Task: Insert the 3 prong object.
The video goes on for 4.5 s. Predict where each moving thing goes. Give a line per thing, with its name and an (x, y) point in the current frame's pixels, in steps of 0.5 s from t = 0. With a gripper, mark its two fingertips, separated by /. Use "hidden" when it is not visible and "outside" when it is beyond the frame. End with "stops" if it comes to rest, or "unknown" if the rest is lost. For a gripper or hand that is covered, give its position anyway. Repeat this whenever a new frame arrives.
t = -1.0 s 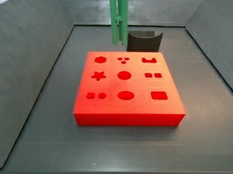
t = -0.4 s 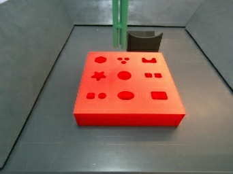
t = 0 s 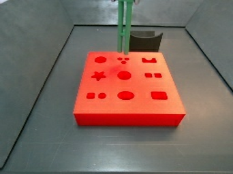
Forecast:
green three-prong peg: (125, 20) (128, 19) (127, 25) (127, 27) (126, 31) (125, 31) (124, 31) (124, 33) (123, 39) (124, 49)
gripper: (133, 2)/(117, 0) (136, 4)/(122, 1) (135, 11)/(123, 7) (135, 15)/(124, 10) (131, 18)/(121, 13) (133, 19)/(122, 15) (130, 19)/(120, 14) (131, 21)/(120, 16) (129, 27)/(119, 23) (129, 40)/(120, 34)

